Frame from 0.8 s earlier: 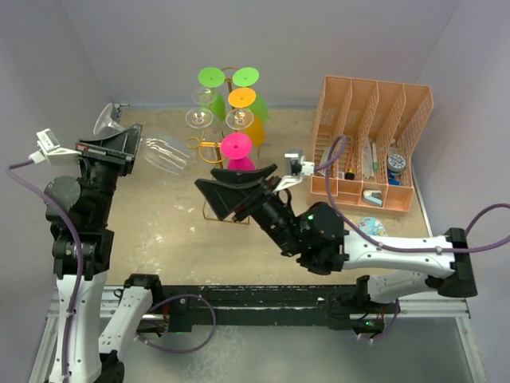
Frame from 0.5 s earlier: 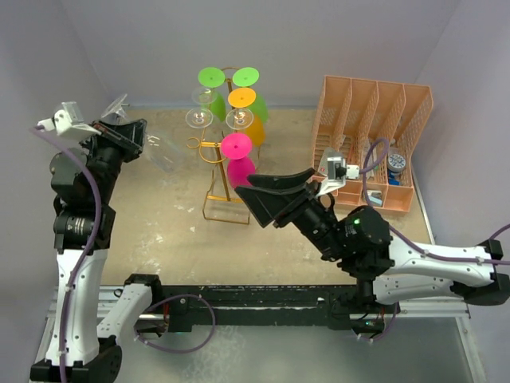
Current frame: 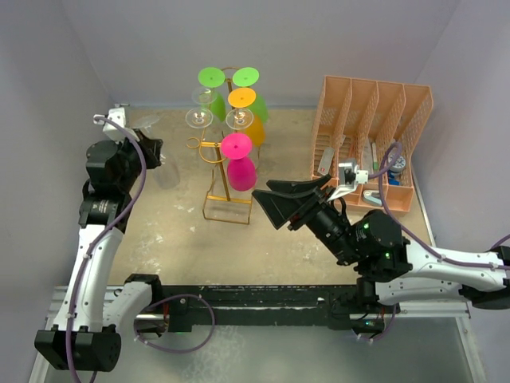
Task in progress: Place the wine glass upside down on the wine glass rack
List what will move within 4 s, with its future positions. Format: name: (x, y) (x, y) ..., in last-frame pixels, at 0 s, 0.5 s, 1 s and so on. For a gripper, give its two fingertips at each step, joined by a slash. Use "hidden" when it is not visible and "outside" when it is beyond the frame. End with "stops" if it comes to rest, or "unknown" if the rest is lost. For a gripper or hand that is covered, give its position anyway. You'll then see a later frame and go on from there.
clear wine glass: (160, 158) (174, 165) (182, 162) (189, 161) (192, 162) (194, 163) (195, 162) (197, 159) (198, 157)
robot's left gripper: (158, 140)/(160, 140) (176, 149)/(177, 149) (187, 147)/(188, 148) (195, 147)/(195, 148) (195, 147)/(196, 148) (198, 152)/(200, 153) (189, 151)/(203, 161) (165, 167)/(185, 176) (124, 179)/(147, 171)
robot's right gripper: (255, 190)/(267, 180) (257, 192)/(270, 183) (258, 191)/(271, 183) (258, 191)/(271, 183) (258, 191)/(271, 183) (255, 192)/(267, 185) (255, 192)/(267, 185) (261, 196)/(275, 190) (304, 193)/(324, 194)

